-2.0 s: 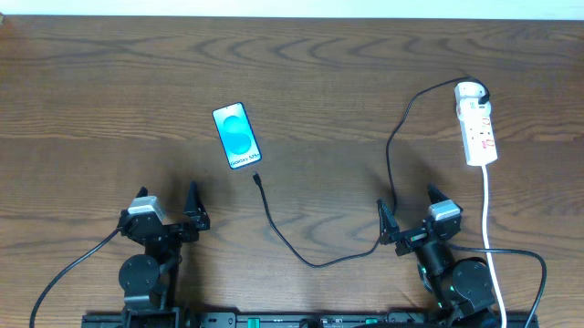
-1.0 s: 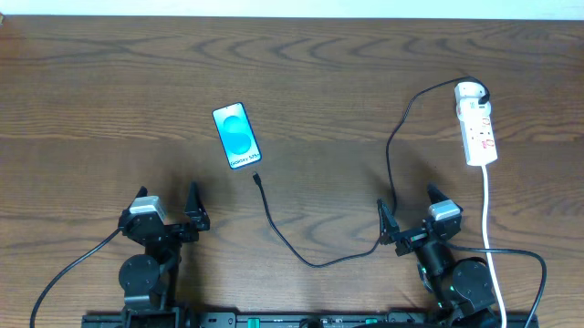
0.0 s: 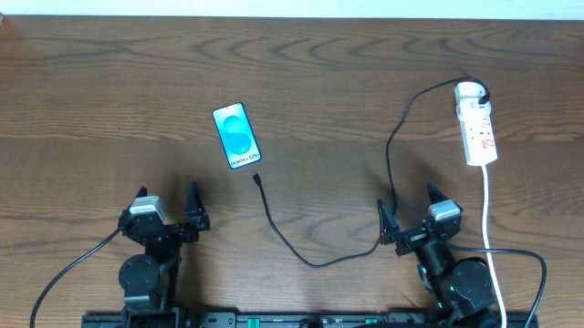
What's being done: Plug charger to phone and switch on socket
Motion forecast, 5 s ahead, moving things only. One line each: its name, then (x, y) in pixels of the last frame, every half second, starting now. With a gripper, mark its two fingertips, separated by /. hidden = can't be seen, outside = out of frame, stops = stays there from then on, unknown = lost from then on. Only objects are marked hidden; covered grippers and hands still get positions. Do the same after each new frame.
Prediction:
robot's left gripper: (148, 189)/(194, 184) (148, 189)/(194, 184) (148, 189)/(194, 184) (148, 189)/(194, 184) (148, 189)/(194, 184) (148, 189)/(194, 184) (148, 189)/(194, 184) (148, 189)/(194, 184) (148, 189)/(194, 184) (148, 189)/(194, 184) (157, 169)/(204, 178)

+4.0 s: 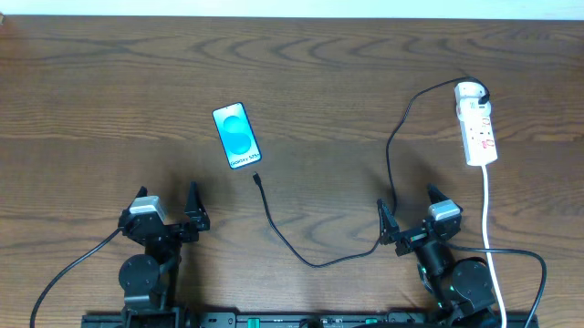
robot's left gripper: (148, 189)/(194, 184) (148, 189)/(194, 184) (157, 169)/(204, 178) (129, 153)/(185, 162) (145, 131)/(198, 129) (194, 103)/(235, 109) (209, 65)/(255, 64) (229, 90)/(282, 89) (218, 96)/(272, 96) (217, 104)/(271, 104) (218, 123)/(269, 123)

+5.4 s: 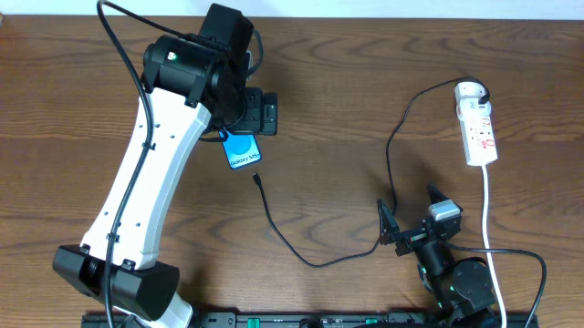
robot's left gripper: (218, 125)/(269, 125) (217, 125)/(269, 125) (217, 125)/(269, 125) (218, 125)/(269, 125) (218, 124)/(269, 124) (220, 117)/(272, 117) (221, 116)/(272, 116) (225, 114)/(275, 110) (225, 122)/(271, 115) stops

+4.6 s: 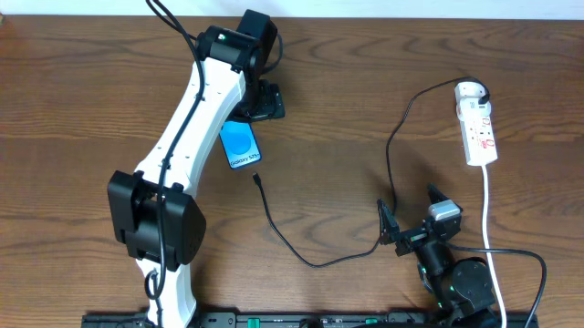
robot's left gripper: (222, 123)/(268, 116) (222, 123)/(267, 115) (206, 113)/(254, 102) (206, 114)/(253, 102) (206, 114)/(253, 102) (206, 114)/(253, 102) (191, 82)/(238, 68) (124, 70)/(168, 47) (57, 61)/(96, 28) (66, 80)/(100, 47) (106, 107)/(142, 78)

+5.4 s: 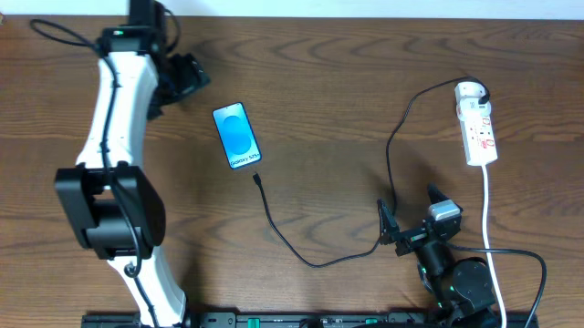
robot's left gripper: (165, 110)/(202, 87) (196, 119)/(234, 106) (199, 116)/(238, 105) (203, 122)/(241, 109) (205, 126)/(244, 113) (201, 125)/(240, 113) (205, 127)/(244, 115) (207, 126)/(246, 114) (208, 127)/(247, 115) (212, 133)/(251, 121) (216, 140)/(254, 130)

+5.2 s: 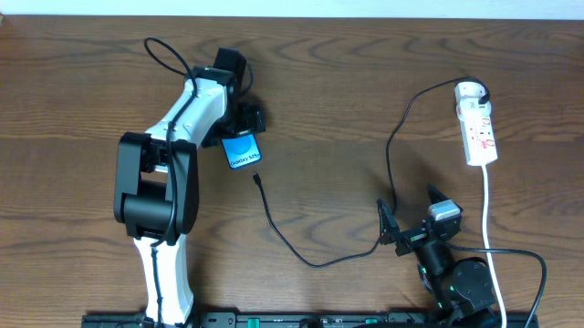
blue-screen smartphone: (236, 136) (236, 136) (236, 136) (236, 146) (237, 152) (237, 151) (237, 148) (235, 143) (235, 143) (235, 149) (235, 153)
robot's left gripper: (217, 141)/(255, 131) (216, 143)/(253, 133) (221, 143)/(254, 136) (223, 152)/(253, 146) (224, 160)/(254, 153) (225, 159)/(253, 152) (224, 160)/(253, 153) (222, 151)/(251, 143) (222, 149)/(250, 140) (223, 158)/(250, 150) (223, 161)/(251, 152)

